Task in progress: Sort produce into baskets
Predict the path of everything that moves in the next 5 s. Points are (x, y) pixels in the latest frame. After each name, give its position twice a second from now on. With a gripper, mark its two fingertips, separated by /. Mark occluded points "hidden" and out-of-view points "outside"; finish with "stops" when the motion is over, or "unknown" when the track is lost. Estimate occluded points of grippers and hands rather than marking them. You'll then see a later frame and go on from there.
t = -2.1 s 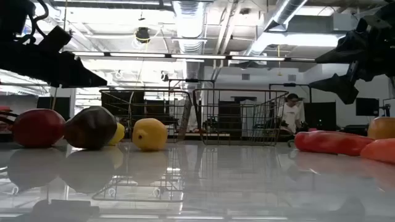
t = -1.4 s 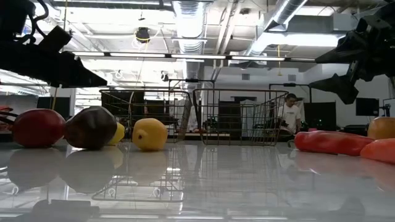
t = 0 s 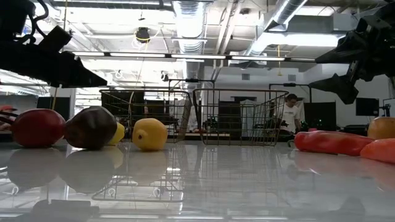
robot's left gripper: (98, 85)/(106, 84) (98, 85)/(106, 84) (98, 85)/(106, 84) (98, 85)/(106, 84) (98, 85)/(106, 84) (101, 72)/(110, 69) (102, 63)/(110, 44) (111, 52)/(108, 25) (108, 66)/(111, 44) (113, 43)/(109, 16) (129, 13)/outside
robot's right gripper: (314, 63)/(309, 87) (314, 63)/(309, 87) (314, 63)/(309, 87) (314, 63)/(309, 87) (314, 63)/(309, 87) (314, 63)/(309, 87) (314, 63)/(309, 87) (314, 62)/(308, 86) (312, 59)/(309, 86) (318, 49)/(308, 77) (302, 34)/(291, 62)

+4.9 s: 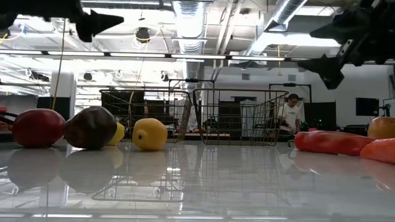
long red pepper: (335, 143) (335, 143) (335, 143) (335, 143) (334, 143) (332, 141) (331, 141) (328, 131) (293, 133) (259, 135) (231, 136)
robot's left gripper: (125, 19)/outside outside outside (132, 0)/outside (132, 1)/outside (131, 2)/outside (131, 3)/outside (130, 4)/outside stops
robot's right gripper: (307, 35)/(295, 64) (288, 50)/(287, 68) (302, 86)/(303, 97) (325, 129)/(326, 127) (321, 137)/(322, 135) (313, 135)/(315, 136) (317, 148)/(315, 144) (313, 139)/(311, 138) (234, 62)/(236, 64) (224, 69)/(229, 68) (209, 48)/(212, 53)

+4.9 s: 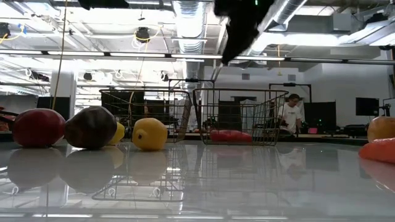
orange-yellow lemon: (150, 134) (150, 134) (150, 134) (151, 130) (153, 123) (161, 103) (187, 35) (214, 22) (175, 26) (167, 72) (167, 128)
robot's left gripper: (129, 6)/outside (131, 5)/outside (130, 5)/outside (119, 9)/outside (119, 9)/outside (119, 9)/outside (119, 10)/outside (120, 10)/outside (120, 11)/outside (119, 11)/outside (120, 18)/(118, 0)
robot's right gripper: (218, 60)/(221, 62) (170, 67)/(172, 71) (145, 109)/(147, 104) (152, 135)/(151, 124) (150, 137)/(149, 129) (169, 101)/(168, 95) (192, 35)/(193, 34) (216, 22)/(217, 24) (175, 31)/(182, 30) (165, 74)/(174, 73) (185, 52)/(193, 54)

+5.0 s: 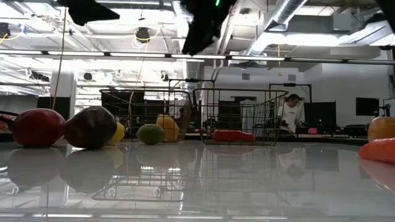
dark avocado: (91, 128) (91, 128) (91, 128) (87, 128) (83, 128) (81, 128) (79, 125) (75, 120) (110, 99) (154, 75) (157, 76)
robot's left gripper: (120, 18)/(118, 0) (146, 31)/(145, 12) (113, 76)/(109, 61) (103, 105)/(103, 107) (98, 115)/(94, 119) (95, 117)/(78, 123) (92, 125)/(70, 136) (90, 127)/(70, 140) (140, 78)/(135, 84) (158, 76)/(161, 84) (159, 78)/(165, 82)
robot's right gripper: (185, 52)/(193, 54) (247, 44)/(251, 44) (275, 40)/(277, 45) (270, 42)/(273, 48) (267, 53)/(270, 56) (267, 53)/(270, 56) (267, 53)/(270, 56) (264, 52)/(268, 55) (268, 53)/(271, 55) (272, 51)/(274, 53) (273, 50)/(275, 53)

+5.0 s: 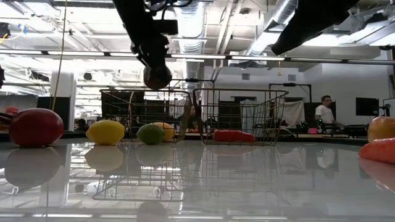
orange-yellow lemon: (161, 132) (162, 131) (164, 131) (164, 131) (165, 131) (165, 131) (165, 131) (165, 131) (170, 132) stops
dark avocado: (157, 76) (133, 127) (141, 127) (147, 129) (149, 129) stops
yellow lemon: (106, 133) (106, 133) (106, 133) (106, 133) (106, 133) (104, 131) (133, 88) (151, 66) (134, 118) (129, 131) (129, 131)
robot's left gripper: (159, 78)/(165, 82) (144, 82)/(148, 88) (125, 77)/(115, 83) (115, 106)/(107, 117) (110, 125)/(105, 135) (109, 129)/(106, 132) (134, 84)/(132, 86) (155, 51)/(157, 57) (143, 61)/(142, 67) (85, 49)/(70, 42) (75, 46)/(68, 44)
robot's right gripper: (273, 50)/(275, 53) (272, 50)/(274, 52) (269, 47)/(272, 51) (268, 46)/(272, 50) (268, 45)/(271, 50) (268, 45)/(271, 50) (267, 44)/(271, 50) (267, 45)/(271, 49) (272, 12)/(273, 18) outside outside

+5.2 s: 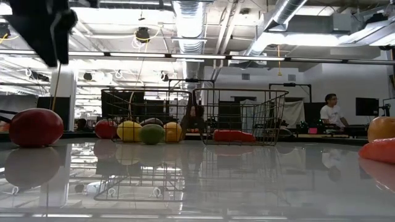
red tomato: (36, 128) (36, 128) (34, 129) (60, 109) (130, 54) (158, 58) (153, 98) (150, 126) stops
robot's left gripper: (67, 65)/(56, 69) (58, 101)/(43, 110) (43, 124)/(26, 133) (72, 108)/(60, 112) (135, 55)/(125, 39) (154, 58)/(161, 56) (144, 66)/(153, 68) (84, 64)/(79, 67) (54, 103)/(44, 114) (41, 129)/(31, 141) (44, 126)/(40, 131)

